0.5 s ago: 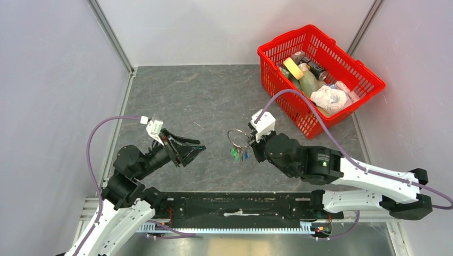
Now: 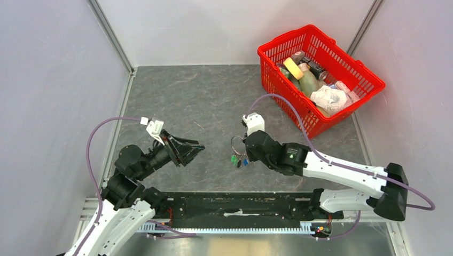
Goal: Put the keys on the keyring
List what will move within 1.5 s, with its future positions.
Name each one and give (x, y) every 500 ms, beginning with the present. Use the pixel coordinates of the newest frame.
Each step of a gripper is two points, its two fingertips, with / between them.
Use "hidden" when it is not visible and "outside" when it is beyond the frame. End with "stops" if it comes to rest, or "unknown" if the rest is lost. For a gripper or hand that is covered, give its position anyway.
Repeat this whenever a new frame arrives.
robot's right gripper: (247, 146)/(247, 146) (246, 146)/(247, 146) (240, 136)/(255, 134) (250, 115)/(271, 114)

